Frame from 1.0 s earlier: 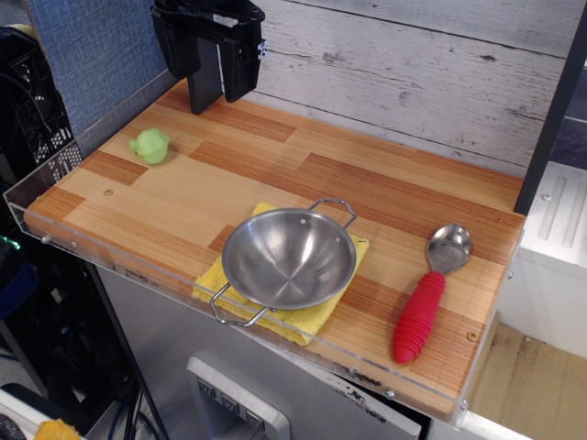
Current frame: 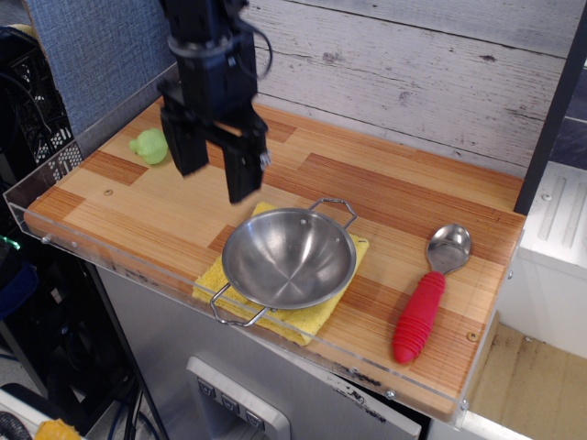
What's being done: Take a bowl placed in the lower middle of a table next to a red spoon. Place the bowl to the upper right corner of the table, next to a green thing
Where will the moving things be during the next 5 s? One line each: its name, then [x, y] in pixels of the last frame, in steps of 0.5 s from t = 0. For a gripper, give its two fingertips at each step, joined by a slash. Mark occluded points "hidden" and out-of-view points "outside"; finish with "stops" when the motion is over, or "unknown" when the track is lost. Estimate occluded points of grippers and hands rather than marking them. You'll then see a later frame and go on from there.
steel bowl with wire handles: [289, 259] [289, 259] [289, 259] [293, 266] [298, 269] [345, 219] [297, 122] [260, 118] [224, 115] [222, 124] [225, 126]
black robot gripper: [192, 171]/[244, 197] [208, 207]/[259, 238] [219, 234]/[266, 269] [234, 242]/[254, 257] [240, 240]/[256, 249] [284, 179]/[300, 189] [234, 94]/[249, 103] [204, 93]/[218, 101] [173, 93]/[186, 99] [172, 105]/[185, 110] [172, 111]/[187, 115]

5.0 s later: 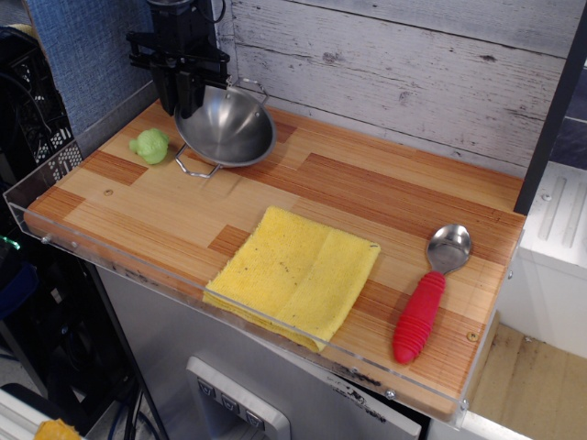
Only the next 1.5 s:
black robot gripper: [172, 111]/[187, 115] [164, 104]/[209, 115] [171, 54]/[225, 71] [201, 71]/[258, 90]

